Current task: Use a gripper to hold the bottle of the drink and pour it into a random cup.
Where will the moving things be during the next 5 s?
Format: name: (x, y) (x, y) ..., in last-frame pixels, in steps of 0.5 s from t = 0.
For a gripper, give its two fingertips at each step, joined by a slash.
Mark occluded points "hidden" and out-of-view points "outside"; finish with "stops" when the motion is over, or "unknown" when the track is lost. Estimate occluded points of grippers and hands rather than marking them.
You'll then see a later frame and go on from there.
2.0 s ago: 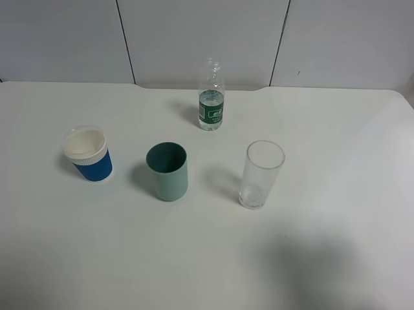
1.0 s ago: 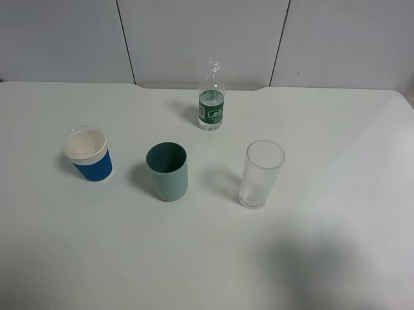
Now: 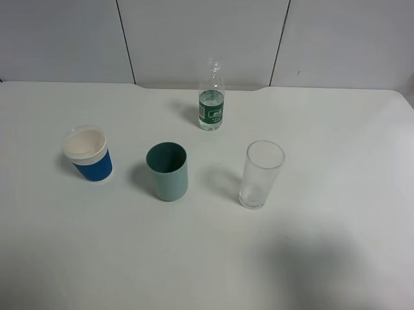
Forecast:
black robot gripper: outside outside outside outside outside outside outside (361, 107)/(370, 93) (327, 119)/(339, 107) (285, 110)/(311, 95) (247, 113)/(270, 92)

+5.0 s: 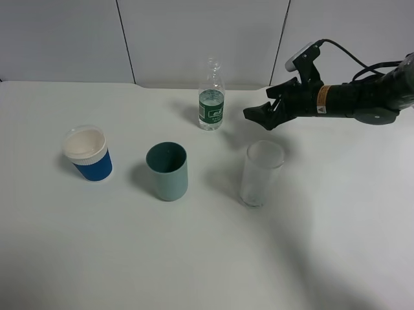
clear plastic bottle with green label: (212, 99) (212, 99) (212, 99) (212, 99) (211, 99) (210, 101) (211, 101) (223, 78) (236, 64) (234, 60) (232, 56)
black robot gripper: (244, 113)/(267, 92) (227, 119)/(248, 95) (207, 116)/(226, 90) (196, 112)/(214, 87) (194, 111)/(210, 86) (195, 111)/(207, 89) (199, 112)/(206, 92) (211, 92)/(216, 69) (225, 81)/(227, 54) (224, 79)/(226, 49) (222, 77)/(225, 44)

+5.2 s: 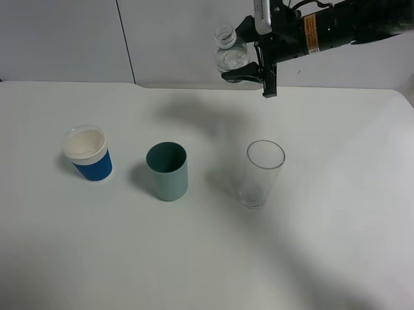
clear plastic bottle with green label: (232, 55) (228, 64) (228, 70) (237, 68) (267, 71) (271, 85) (269, 93) (259, 95) (251, 98) stops
black robot gripper: (221, 76)/(224, 42) (219, 85)/(216, 51) (220, 92)/(212, 57) (230, 89)/(222, 54) (257, 92)/(252, 57) (262, 105)/(256, 71) (260, 112)/(253, 78) (253, 112)/(243, 81) (246, 112)/(233, 85) (246, 111)/(232, 85) (248, 109)/(235, 84)

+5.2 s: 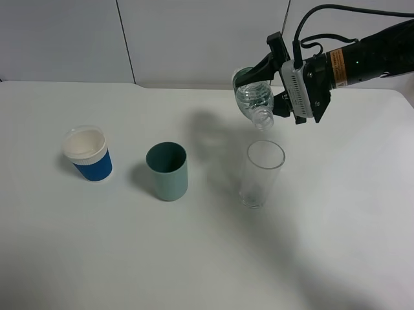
black robot gripper: (249, 108)/(235, 83) (248, 108)/(234, 84) (246, 107)/(232, 85) (244, 106)/(229, 87) (242, 105)/(227, 88) (242, 105)/(227, 87) (242, 103)/(227, 86) (243, 101)/(227, 83) stops

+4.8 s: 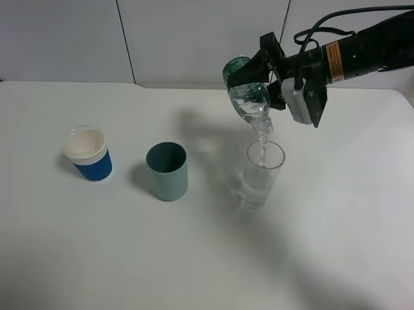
clear plastic bottle with green label: (248, 94) (248, 94) (247, 94) (247, 94) (246, 94) (245, 94) (245, 92) (245, 89) (246, 86) (248, 81) (249, 76)
black robot gripper: (243, 98)/(228, 81) (243, 98)/(228, 81) (243, 97)/(228, 82) (243, 96)/(228, 82) (242, 95)/(227, 82) (241, 93)/(226, 83) (241, 91)/(225, 82) (242, 87)/(226, 80) (243, 86)/(226, 76) (243, 87)/(229, 68) (243, 88)/(231, 60)

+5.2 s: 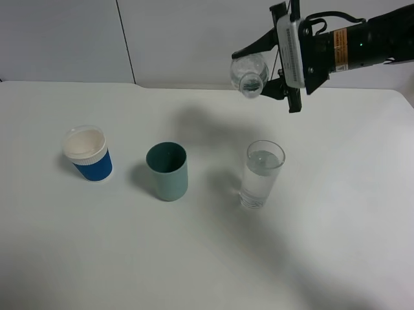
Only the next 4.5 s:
clear plastic bottle with green label: (250, 74) (277, 68) (305, 63) (300, 72) (285, 86) (275, 97) (273, 103) (274, 107) stops
black robot gripper: (243, 88)/(232, 56) (266, 80)/(265, 57) (289, 72)/(298, 58) (284, 80)/(296, 67) (270, 93)/(282, 79) (260, 104)/(273, 89) (258, 111)/(270, 96) (254, 115)/(272, 96) (256, 100)/(277, 81) (261, 74)/(284, 54)

